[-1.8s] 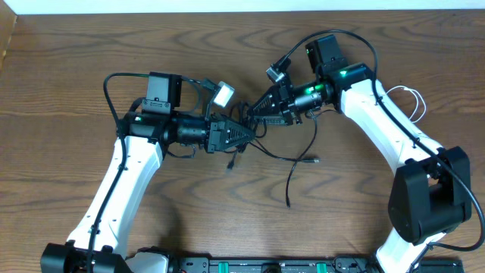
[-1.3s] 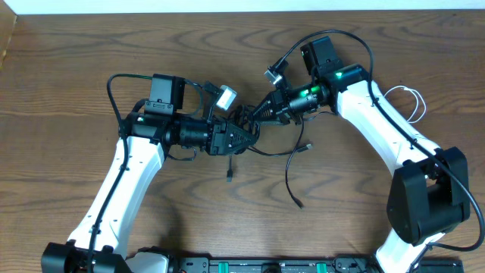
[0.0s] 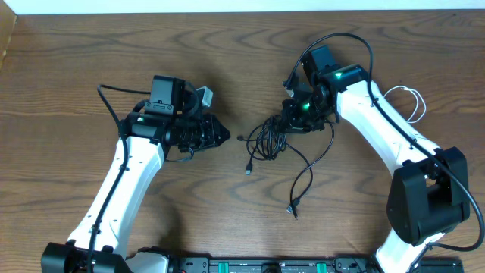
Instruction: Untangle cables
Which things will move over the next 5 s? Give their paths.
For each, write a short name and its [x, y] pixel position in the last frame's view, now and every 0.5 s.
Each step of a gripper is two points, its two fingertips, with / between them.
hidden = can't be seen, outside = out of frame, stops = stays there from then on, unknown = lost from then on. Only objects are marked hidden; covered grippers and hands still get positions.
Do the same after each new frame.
tangled black cables: [278, 147] [273, 150] [269, 153] [267, 154] [268, 154] [264, 148] [274, 144] [300, 133] [302, 132] [281, 140] [269, 146]
robot's left gripper: [224, 136]/[229, 135] [241, 135]/[250, 134] [249, 138]/[260, 137] [248, 138]/[258, 137] [251, 138]/[252, 138] [233, 125]/[234, 124] [190, 113]/[191, 113] [148, 126]/[148, 125] [149, 141]/[150, 140] [180, 145]/[181, 144] [235, 149]/[238, 148]
robot's right gripper: [278, 131]/[278, 131] [261, 135]/[261, 135] [258, 136]/[258, 136] [258, 136]/[258, 136] [258, 135]/[258, 135] [268, 136]/[268, 136] [288, 132]/[288, 132] [342, 117]/[342, 117] [308, 123]/[308, 123] [292, 129]/[317, 127] [282, 129]/[296, 130]

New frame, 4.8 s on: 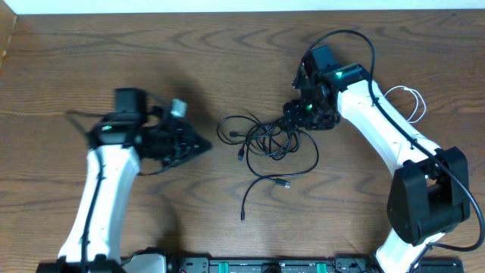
robot's left gripper: [213, 146]/[215, 145] [248, 140]/[255, 139] [257, 130]/[271, 131] [255, 132]/[268, 132] [261, 131]/[263, 131] [249, 134]/[250, 134] [196, 147]/[223, 134] [194, 147]/[225, 133] stops
robot's right gripper: [282, 128]/[304, 127] [286, 139]/[288, 140] [286, 141]/[286, 141] [285, 140]/[285, 140] [285, 139]/[285, 139] [284, 140]/[284, 140] [283, 140]/[283, 140] stops

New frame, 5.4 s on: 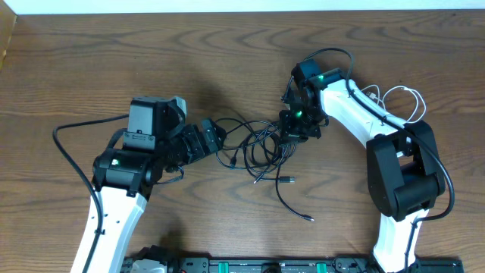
tangled black cables: [261, 152] [257, 157] [255, 161] [254, 163] [254, 163] [255, 163] [249, 157] [240, 148] [237, 140] [242, 139] [250, 145]
robot's left gripper: [194, 148]/[225, 134] [202, 153]/[230, 141] [209, 156]/[237, 144] [212, 157]/[236, 147] [208, 151]/[231, 144] [209, 159]/[231, 154] [217, 151]/[219, 150] [204, 129]/[205, 129] [142, 105]/[143, 105] [79, 103]/[81, 103] [118, 135]/[119, 133]
robot's right gripper: [281, 143]/[281, 143] [271, 145]/[271, 145] [263, 149]/[264, 149] [262, 149]/[265, 149] [266, 149]/[269, 149] [267, 149]/[269, 149] [265, 148]/[271, 147] [272, 140]/[272, 140] [288, 134]/[288, 134] [305, 126]/[307, 126] [294, 128]/[303, 127]

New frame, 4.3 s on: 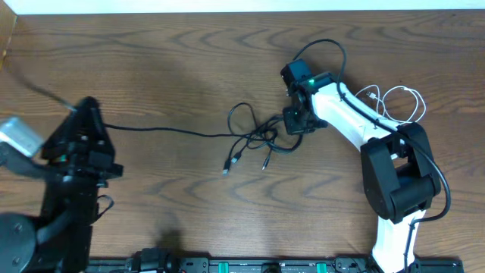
tangled black cables: [239, 136] [247, 143] [254, 149] [254, 152] [247, 157] [239, 162] [239, 165] [241, 159] [233, 151] [223, 159] [229, 162]
robot's left gripper: [90, 98]/[92, 97] [104, 128]/[105, 127] [139, 145]/[140, 144] [167, 149]/[168, 148] [170, 150]/[199, 140] [199, 130]/[224, 126] [222, 135]/[245, 135] [225, 137]/[226, 137] [205, 141]/[206, 140] [182, 159]/[184, 158] [203, 161]/[204, 160]
robot's right gripper: [300, 129]/[300, 129] [299, 130]/[305, 130] [290, 128]/[297, 127] [275, 142]/[286, 140] [271, 141]/[271, 141] [256, 143]/[256, 143] [251, 147]/[251, 147] [254, 144]/[254, 144] [279, 96]/[279, 96] [311, 75]/[311, 75] [289, 102]/[292, 100]

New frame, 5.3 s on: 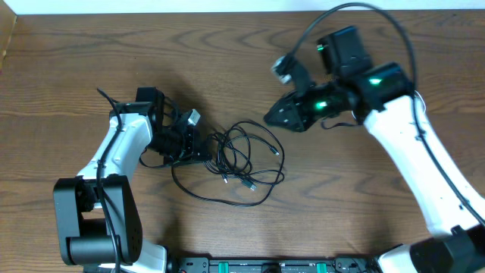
tangled black cables: [236, 162] [234, 163] [233, 164] [232, 165] [231, 166] [230, 164] [231, 153] [235, 149] [239, 149] [241, 150] [254, 152]
robot's left gripper: [210, 158]/[211, 158] [206, 160]/[207, 159] [204, 160]/[205, 160] [203, 161]/[204, 160] [203, 161]/[204, 160] [203, 161]/[204, 160] [202, 160]/[203, 160] [200, 163]/[201, 162] [200, 161]/[201, 161] [203, 160]/[204, 160] [221, 152]/[222, 152]
robot's right gripper: [263, 122]/[268, 118] [234, 146]/[243, 144] [216, 164]/[225, 163] [211, 164]/[225, 163] [207, 164]/[221, 163] [214, 162]/[214, 162] [228, 118]/[228, 118] [263, 108]/[263, 108] [303, 119]/[303, 119] [317, 132]/[319, 132] [305, 134]/[336, 130]

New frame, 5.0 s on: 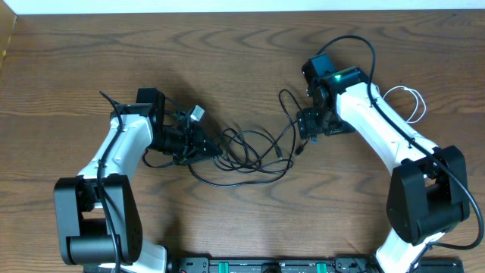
tangled black cables: [254, 152] [252, 152] [252, 153] [252, 155] [248, 156] [239, 162] stops
robot's left gripper: [221, 152]/[222, 152] [220, 152]/[222, 151] [221, 151]/[225, 149] [225, 149]/[228, 147] [224, 141]/[225, 140] [193, 157]/[217, 153] [172, 162]/[202, 161] stops
robot's right gripper: [305, 134]/[336, 130] [267, 119]/[294, 111] [241, 140]/[259, 129] [240, 148]/[254, 137] [238, 148]/[244, 142] [233, 157]/[240, 151] stops

